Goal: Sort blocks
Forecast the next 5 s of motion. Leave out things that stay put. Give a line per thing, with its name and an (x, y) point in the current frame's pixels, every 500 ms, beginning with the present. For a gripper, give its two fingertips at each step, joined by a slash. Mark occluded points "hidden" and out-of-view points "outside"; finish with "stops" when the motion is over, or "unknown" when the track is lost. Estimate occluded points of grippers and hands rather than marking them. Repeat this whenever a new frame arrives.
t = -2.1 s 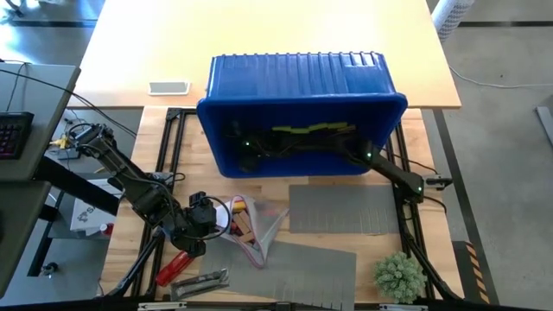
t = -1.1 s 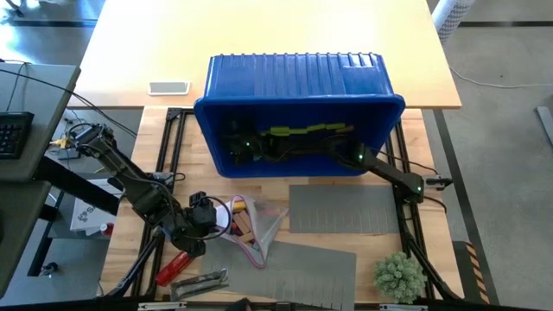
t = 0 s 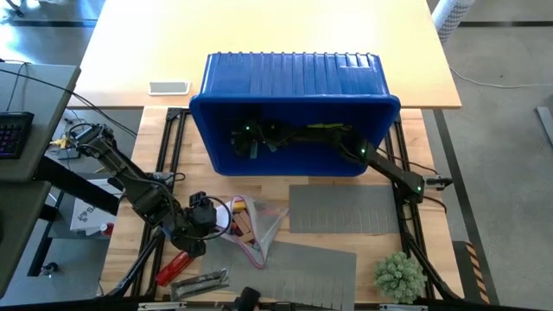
robot's right gripper: (233, 136)/(239, 127) (234, 134)/(241, 126) (234, 129)/(243, 127) (226, 137)/(235, 137) (231, 126)/(237, 129) (249, 134)/(250, 135) (240, 129)/(240, 129) (244, 138)/(244, 138) (241, 134)/(241, 134) (243, 144)/(243, 144) (242, 131)/(242, 131)

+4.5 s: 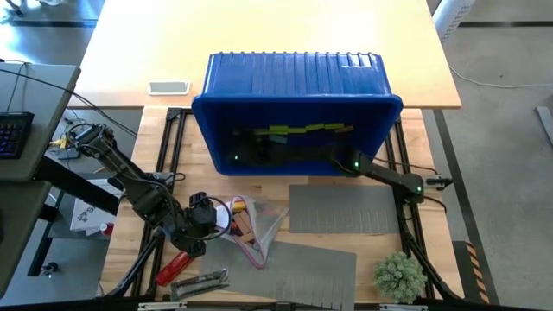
blue plastic bin: (295, 114) (295, 114) (295, 114) (295, 114) (294, 114) (291, 116) (288, 118) (288, 119) stops
teal block: hidden hidden (255, 158) (254, 168) (253, 168) (251, 169) stops
teal block: hidden hidden (244, 146) (236, 172) (232, 193) (232, 198) stops
robot's right gripper: (243, 144)/(243, 144) (242, 131)/(242, 131) (251, 131)/(251, 131) (237, 138)/(237, 138) (248, 134)/(248, 134) (239, 133)/(239, 133) (245, 147)/(245, 147) (239, 140)/(239, 140) (231, 137)/(231, 137) (235, 149)/(235, 149) (243, 137)/(243, 137)

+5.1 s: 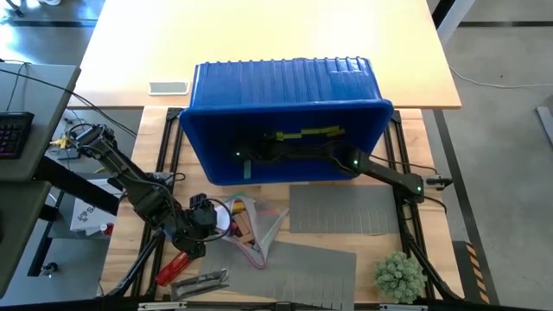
yellow block: hidden (264, 137) (258, 154) (261, 162) (267, 166) (267, 172) stops
yellow block: (275, 137) (276, 138) hidden hidden (268, 156) stops
yellow block: (275, 134) (275, 134) hidden hidden hidden hidden hidden (268, 153) stops
yellow block: (292, 136) (293, 136) (294, 136) hidden hidden hidden hidden hidden (275, 149) stops
yellow block: (310, 131) (310, 131) (310, 131) (310, 131) (310, 130) (310, 130) (310, 130) hidden (297, 134) stops
robot's right gripper: (248, 136)/(248, 136) (249, 146)/(249, 146) (254, 138)/(254, 138) (272, 137)/(272, 137) (278, 136)/(278, 136) (272, 134)/(272, 134) (278, 139)/(278, 139) (287, 133)/(287, 133) (302, 137)/(302, 137) (309, 128)/(309, 128) (312, 132)/(312, 132)

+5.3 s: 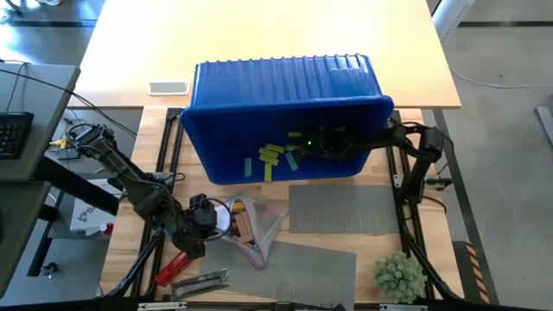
teal block: (291, 161) (291, 159) (291, 157) (290, 156) (290, 156) (292, 174) (294, 192) stops
yellow block: (296, 134) (295, 136) (291, 137) (285, 138) (284, 138) (284, 153) stops
yellow block: (294, 148) (293, 147) (293, 147) (294, 148) (295, 149) (296, 160) stops
robot's right gripper: (304, 141)/(304, 140) (304, 143)/(304, 143) (302, 133)/(302, 133) (298, 138)/(298, 138) (292, 135)/(292, 135) (293, 148)/(293, 148) (317, 130)/(317, 130) (310, 143)/(310, 143) (321, 136)/(321, 136) (320, 137)/(320, 137) (328, 136)/(328, 136)

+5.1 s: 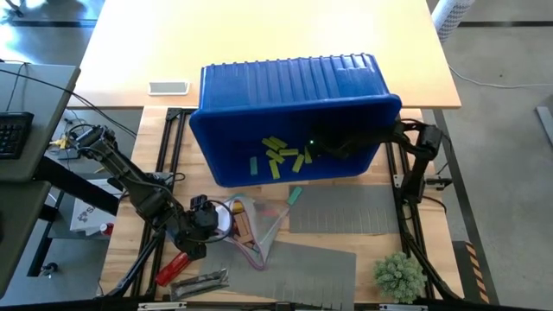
robot's right gripper: (327, 138)/(327, 138) (323, 134)/(323, 134) (314, 135)/(314, 135) (308, 132)/(308, 132) (306, 134)/(306, 134) (297, 138)/(297, 138) (292, 167)/(293, 164) (302, 175)/(305, 167) (303, 165)/(309, 156) (304, 170)/(310, 159) (304, 169)/(307, 163)

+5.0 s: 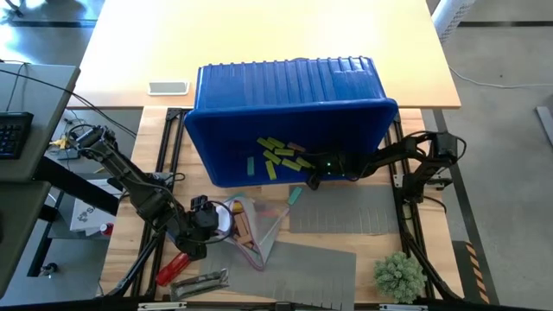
yellow block: (305, 162) (308, 157) (271, 213) (247, 232) (241, 225) (243, 230) (248, 244) (252, 249) stops
robot's right gripper: (304, 169)/(307, 163) (307, 159)/(309, 155) (280, 216)/(280, 209) (240, 240)/(241, 233) (236, 223)/(239, 218) (236, 224)/(240, 216) (247, 226)/(250, 214) (294, 220)/(291, 210) (297, 203)/(294, 195) (297, 199)/(293, 192) (295, 199)/(293, 194)

